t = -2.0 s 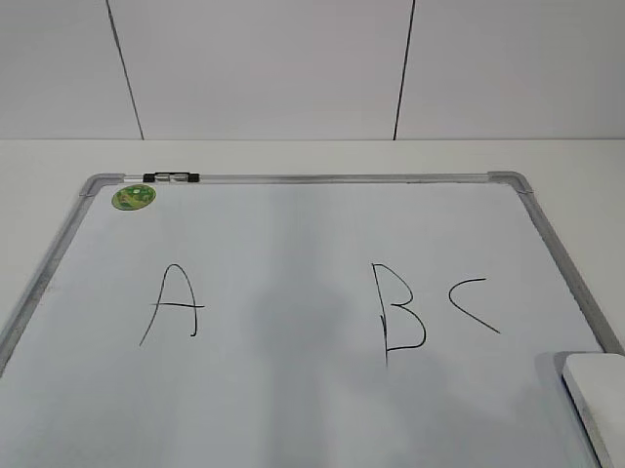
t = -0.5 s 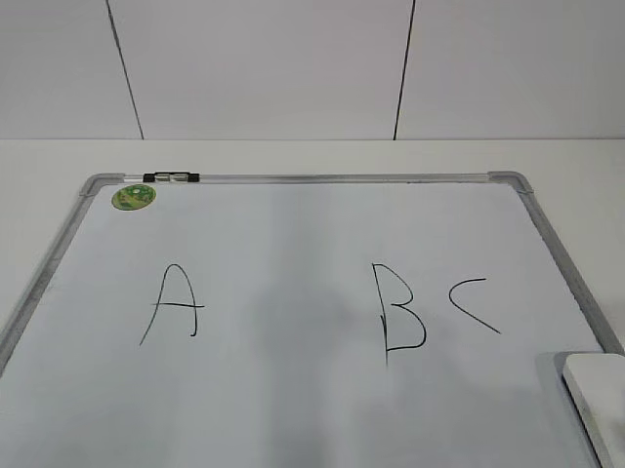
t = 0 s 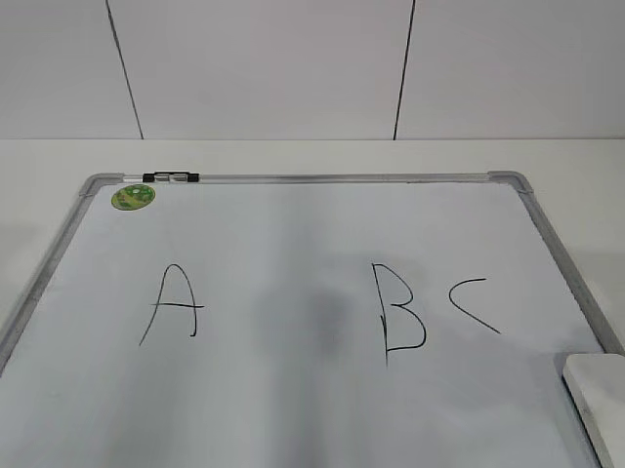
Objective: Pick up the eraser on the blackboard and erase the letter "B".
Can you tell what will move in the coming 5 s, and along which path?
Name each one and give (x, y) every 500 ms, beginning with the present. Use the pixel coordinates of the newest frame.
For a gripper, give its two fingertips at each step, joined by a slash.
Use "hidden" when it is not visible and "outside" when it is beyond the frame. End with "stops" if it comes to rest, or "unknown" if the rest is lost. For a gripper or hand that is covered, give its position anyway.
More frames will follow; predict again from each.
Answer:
robot's left gripper: outside outside (2, 254)/(28, 256) (32, 275)/(56, 277) (43, 258)/(66, 259) (44, 274)/(67, 276) (52, 275)/(60, 276) (56, 275)/(60, 275) stops
robot's right gripper: outside outside outside outside outside outside outside outside outside outside (611, 409)/outside

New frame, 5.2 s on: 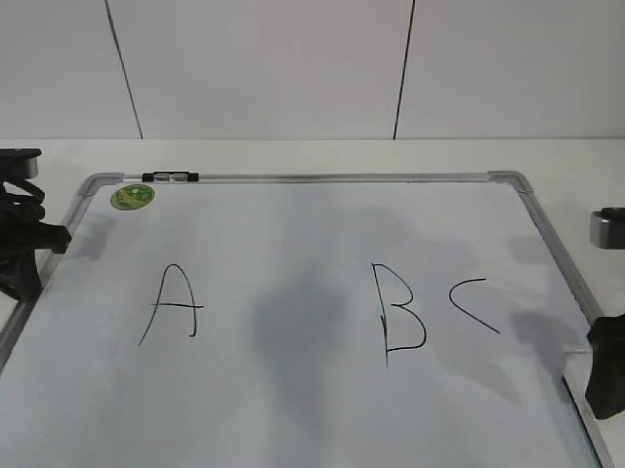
white whiteboard eraser: (613, 415) (613, 415) (613, 415) (613, 415) (612, 415) (597, 367) (537, 342) (472, 321) (407, 301) (399, 296) (403, 295)
robot's left gripper: (57, 277)/(61, 277) (57, 277)/(61, 277) (56, 277)/(61, 277) (56, 277)/(62, 277) (56, 277)/(62, 277) (56, 277)/(62, 277) (54, 280)/(61, 280) (51, 284)/(59, 284) stops
robot's right gripper: (603, 413)/outside (599, 428)/outside (593, 438)/outside (597, 441)/outside (598, 441)/outside (576, 365)/outside (439, 274)/(496, 275) (387, 330)/(439, 326) (377, 307)/(426, 302) (362, 255)/(406, 248) (358, 257)/(402, 249)

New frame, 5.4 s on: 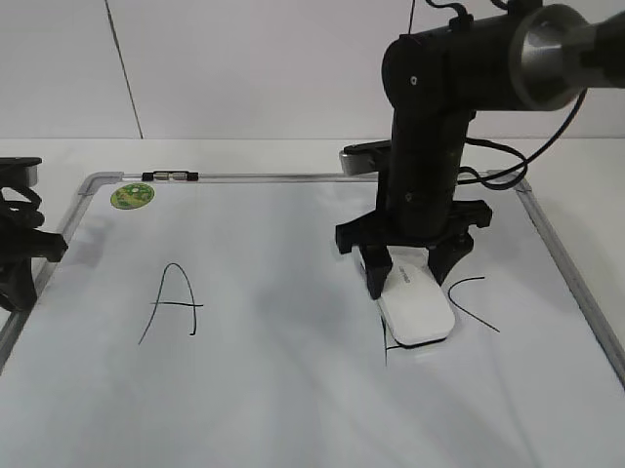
white whiteboard eraser: (405, 293) (418, 320) (425, 331) (433, 342) (387, 331) (328, 314) (331, 286) (376, 255) (395, 239) (427, 186) (526, 230)
robot's right gripper: (378, 294)/(425, 284) (361, 402)/(411, 373) (358, 414)/(408, 384) (407, 343)/(459, 332) (356, 336)/(404, 321) (269, 316)/(318, 302) (313, 272)/(358, 267) (356, 249)/(400, 247) (373, 237)/(416, 234) (394, 172)/(441, 167) (513, 227)/(567, 225)

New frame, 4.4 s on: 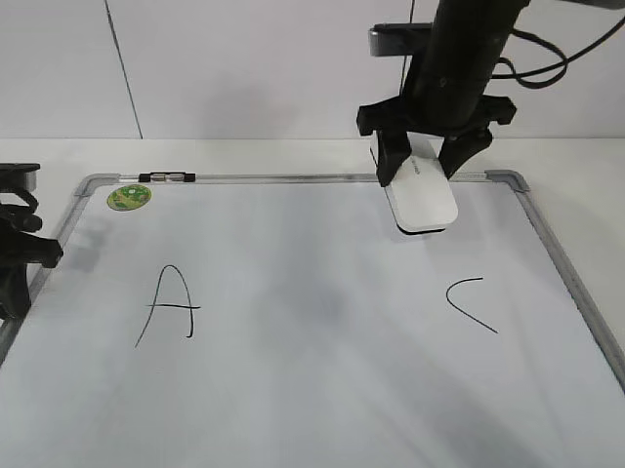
white whiteboard eraser: (414, 184) (501, 215) (572, 263) (563, 274) (557, 287) (557, 287) (558, 287) (558, 290) stops
robot's left gripper: (42, 297)/(52, 297) (41, 297)/(51, 298) (41, 297)/(52, 298) (40, 297)/(52, 298) (40, 297)/(52, 298) (40, 298)/(52, 298) (40, 298)/(52, 298) (40, 298)/(52, 298) (39, 298)/(52, 298) (37, 300)/(53, 300) (24, 287)/(57, 288)
robot's right gripper: (387, 179)/(433, 174) (486, 209)/(539, 207) (551, 255)/(604, 255) (529, 268)/(579, 269) (529, 281)/(578, 281) (529, 281)/(578, 281) (529, 281)/(582, 281) (529, 282)/(584, 283) (534, 281)/(593, 283) (516, 177)/(575, 184) (531, 140)/(592, 149)

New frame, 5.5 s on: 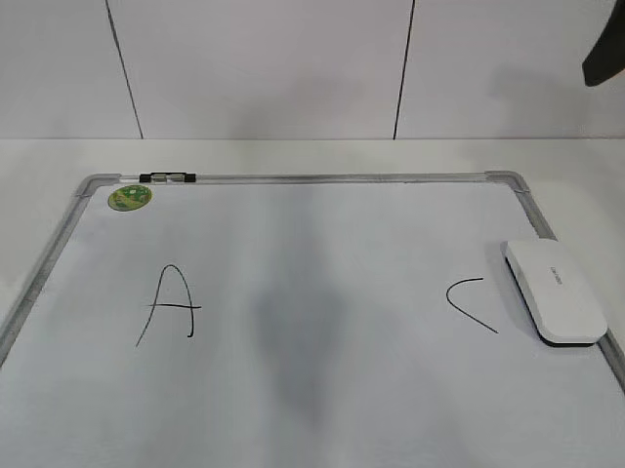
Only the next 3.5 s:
robot's right gripper: (593, 76)/outside outside outside stops

